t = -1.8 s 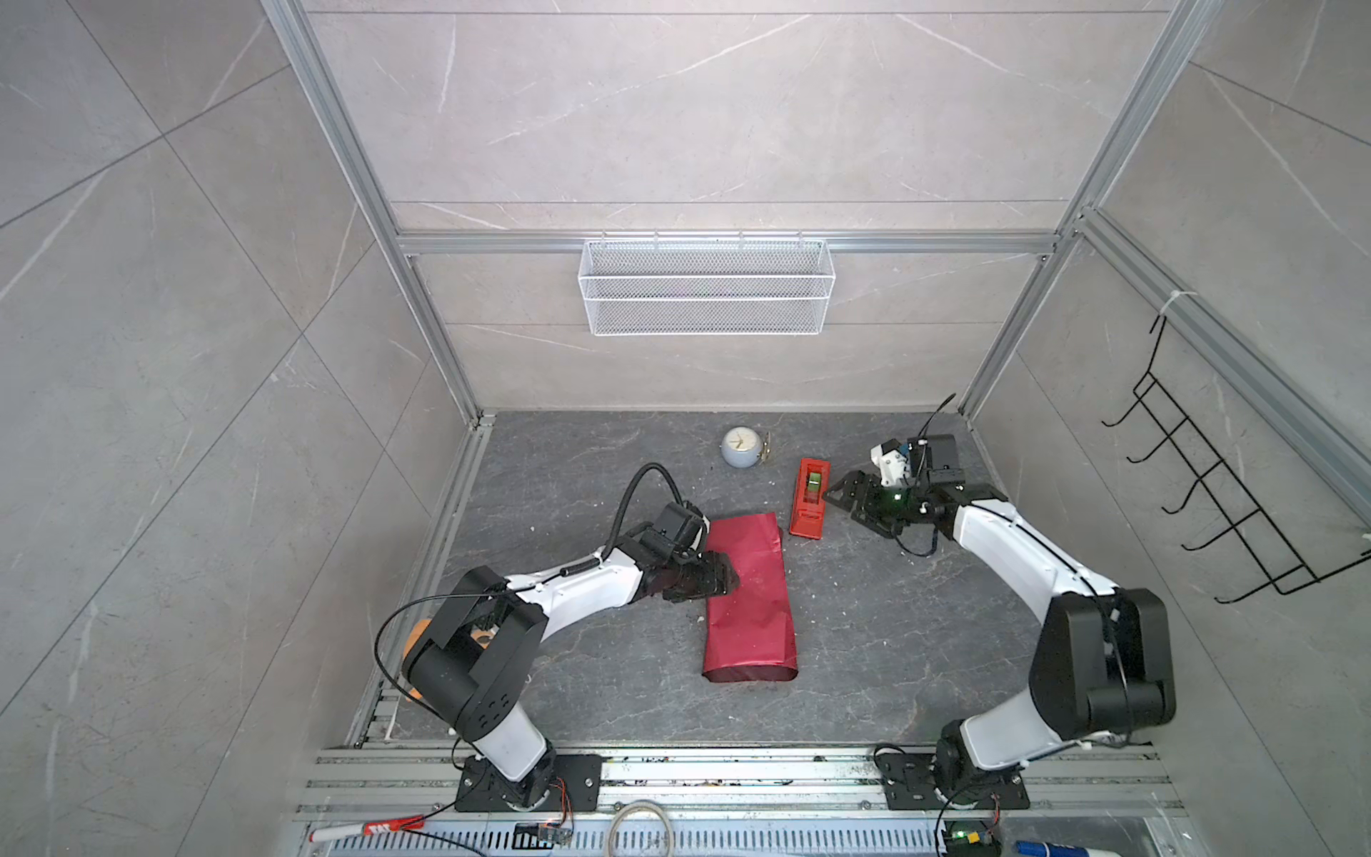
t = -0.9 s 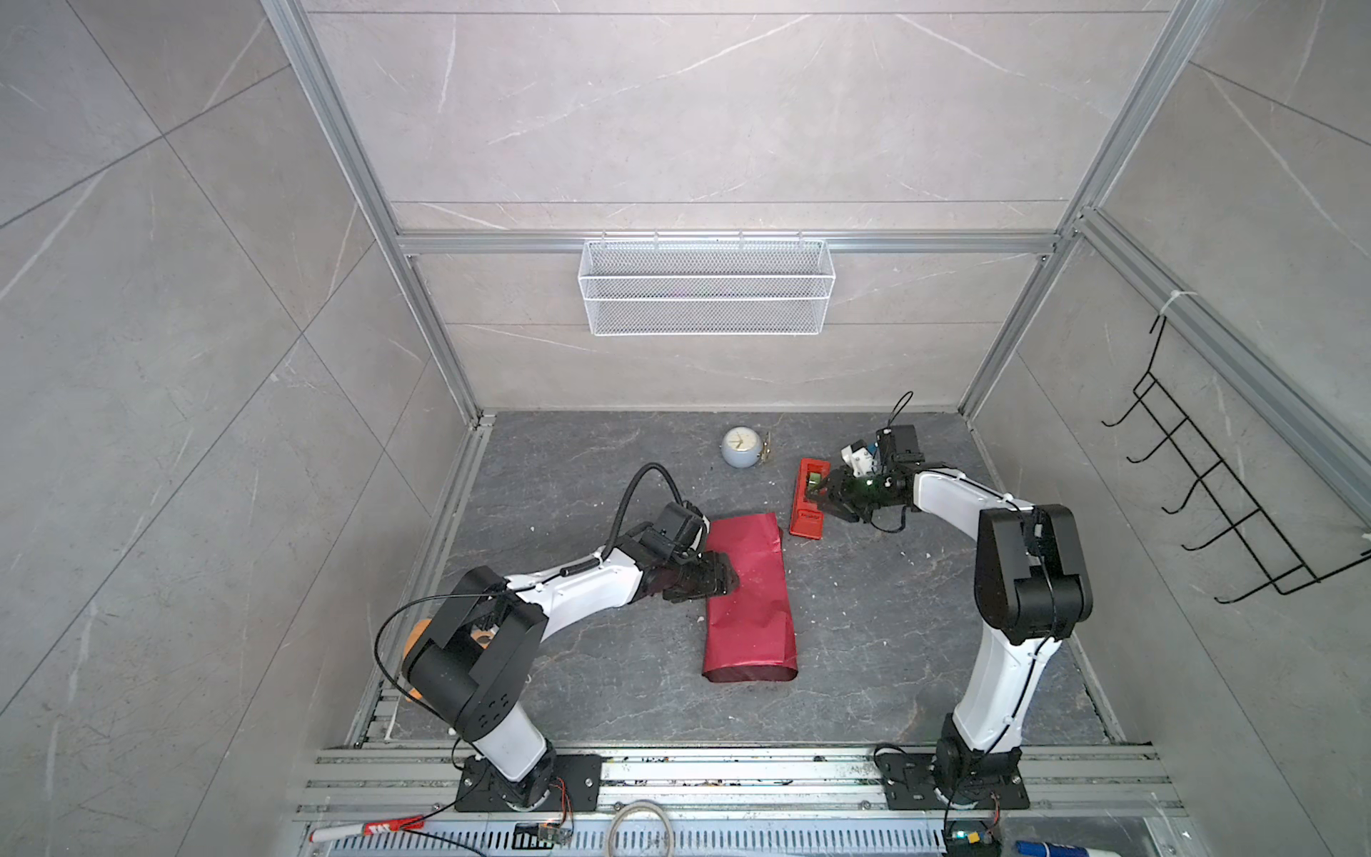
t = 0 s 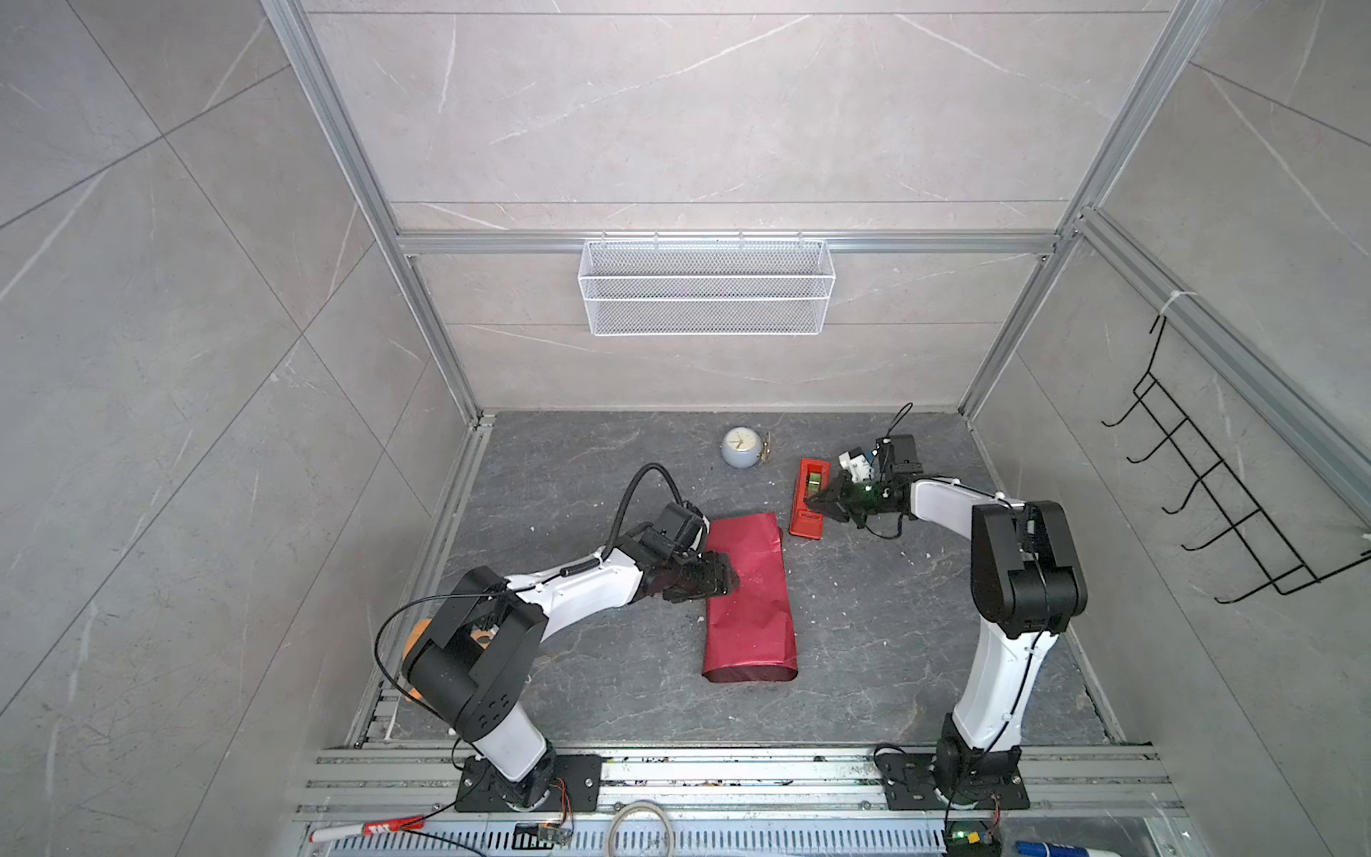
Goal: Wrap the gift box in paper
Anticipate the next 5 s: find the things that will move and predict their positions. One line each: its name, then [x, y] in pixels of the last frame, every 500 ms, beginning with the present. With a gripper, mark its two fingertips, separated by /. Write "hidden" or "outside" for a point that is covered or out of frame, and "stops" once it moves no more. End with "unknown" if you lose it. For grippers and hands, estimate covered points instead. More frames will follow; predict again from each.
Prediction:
robot's right gripper: [806, 502]/[808, 505] [806, 492]/[807, 494] [808, 478]/[809, 480] [810, 458]/[811, 459] [815, 452]/[815, 453] [802, 495]/[803, 496] [800, 522]/[801, 523] [802, 534]/[802, 535] [801, 539]/[802, 540] [802, 543]/[803, 544] [809, 553]/[811, 554]

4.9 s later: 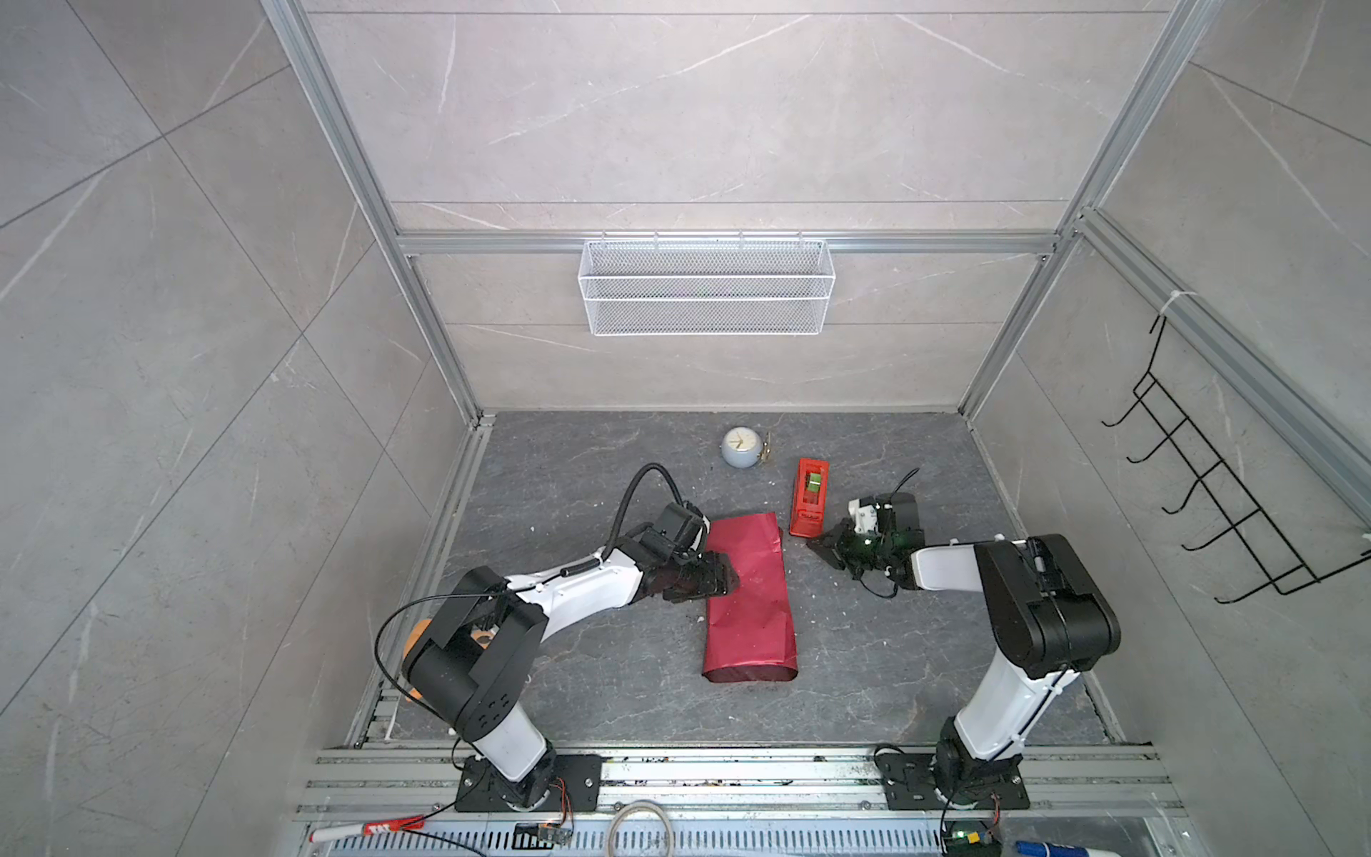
robot's right gripper: [808, 544]/[809, 545] [819, 554]/[820, 555] [798, 555]/[799, 556] [774, 570]/[776, 570] [780, 574]/[782, 575] [780, 575]/[781, 576] [778, 574]/[784, 576] [782, 576]/[794, 581] [805, 567]/[825, 576] [795, 556]/[817, 561] [768, 572]/[787, 573]

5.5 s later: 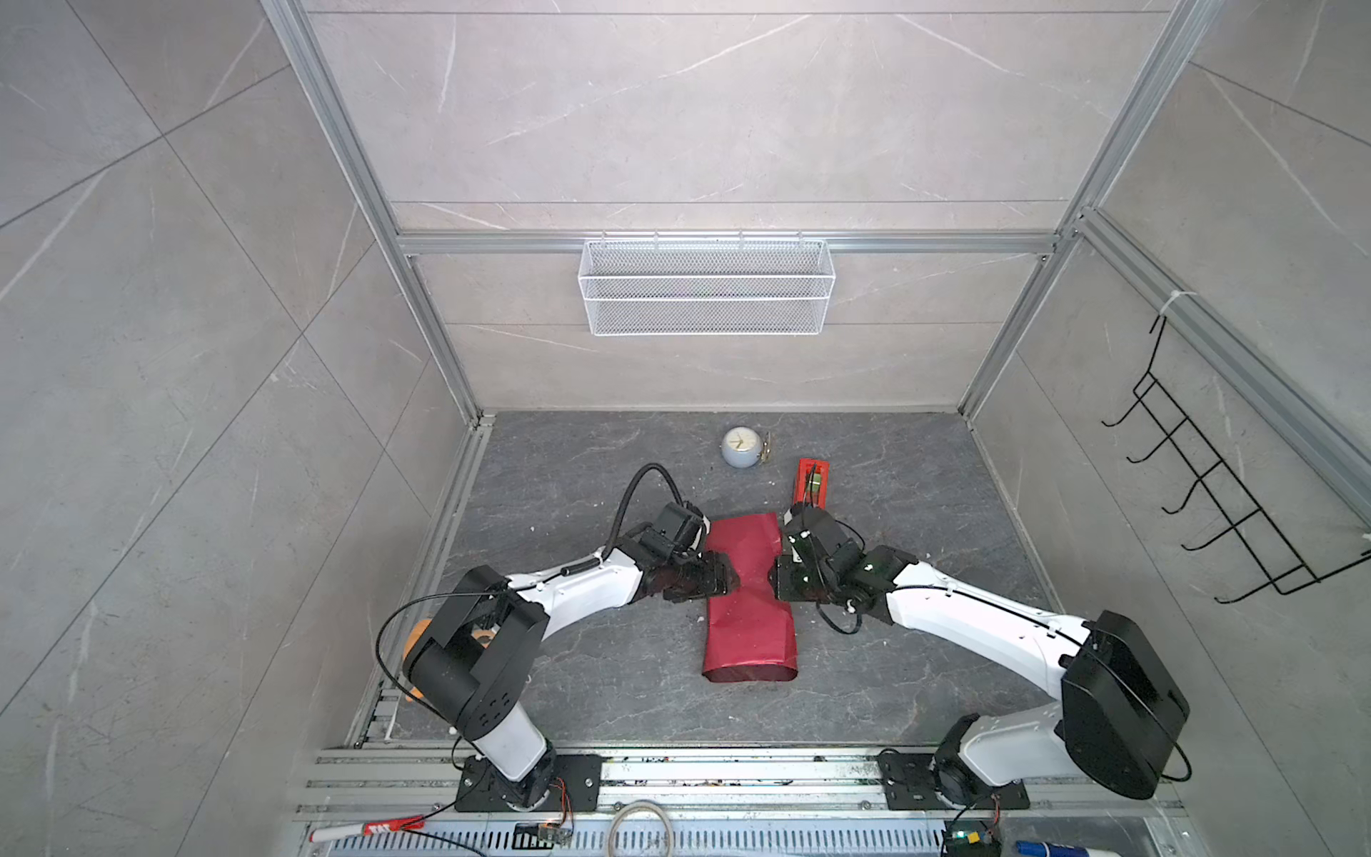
gift box in red wrapping paper: [748, 596] [748, 596] [748, 596] [748, 596] [748, 596] [748, 596] [748, 596] [733, 563] stops
robot's left gripper: [706, 588]/[736, 583] [706, 588]/[736, 583] [706, 588]/[736, 583] [706, 588]/[736, 583] [703, 587]/[736, 581] [696, 583]/[737, 573] [707, 591]/[739, 578] [691, 558]/[725, 544] [680, 611]/[714, 606] stops
robot's right gripper: [769, 577]/[787, 577] [770, 580]/[790, 580] [765, 579]/[786, 581] [757, 572]/[781, 577] [757, 566]/[784, 576] [774, 564]/[803, 573] [752, 587]/[781, 596] [743, 545]/[773, 554] [748, 597]/[783, 593] [758, 610]/[787, 606] [761, 607]/[783, 604]

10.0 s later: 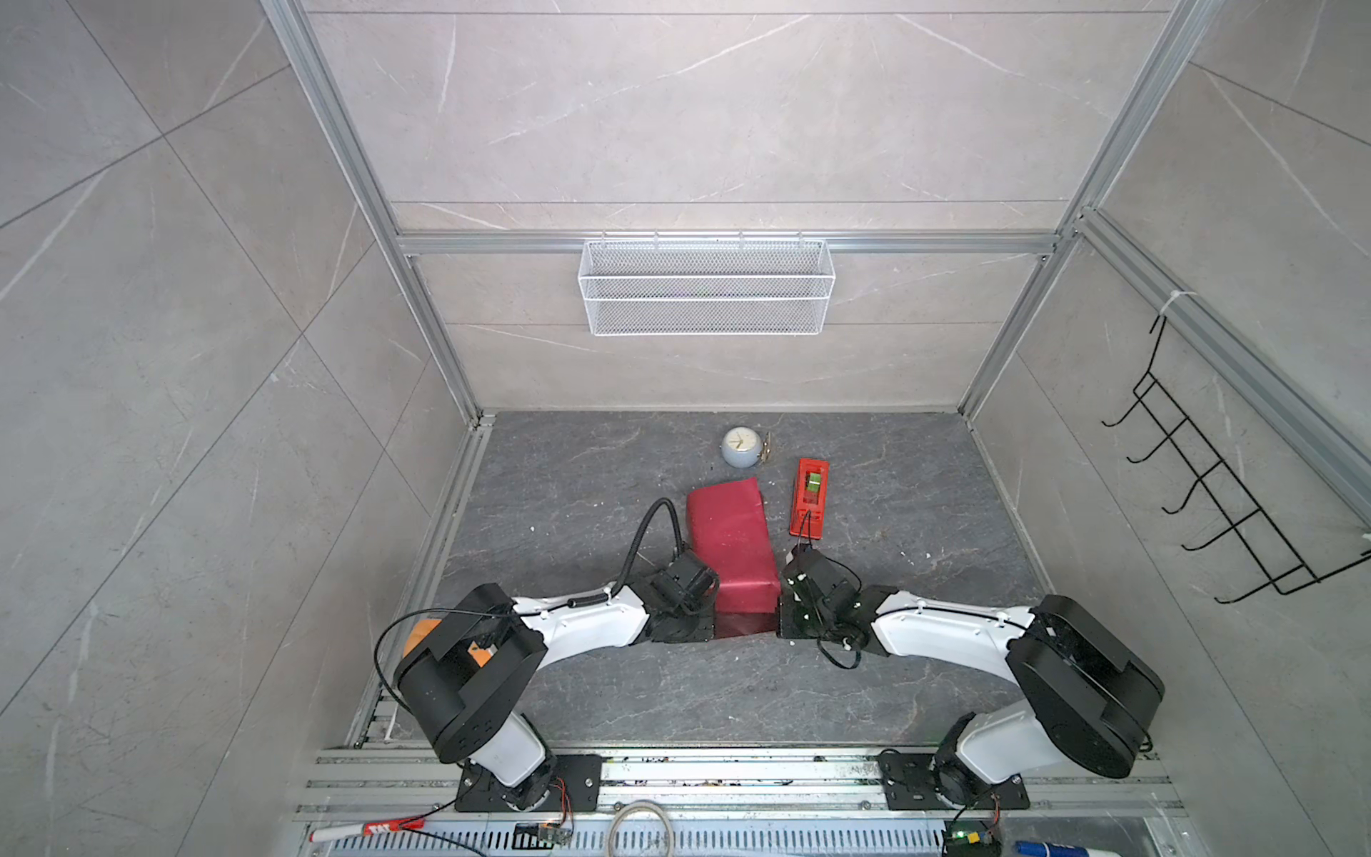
robot's left gripper: [694, 625]/[708, 624] [672, 594]/[714, 600] [715, 548]/[741, 589] [735, 556]/[744, 595] stops
robot's right gripper: [779, 616]/[783, 616] [778, 616]/[803, 615] [810, 594]/[839, 595] [808, 596]/[837, 597] [796, 594]/[820, 597] [783, 596]/[801, 599] [774, 601]/[787, 603] [779, 599]/[788, 601] [778, 595]/[786, 596] [773, 592]/[779, 593] [762, 596]/[767, 597]

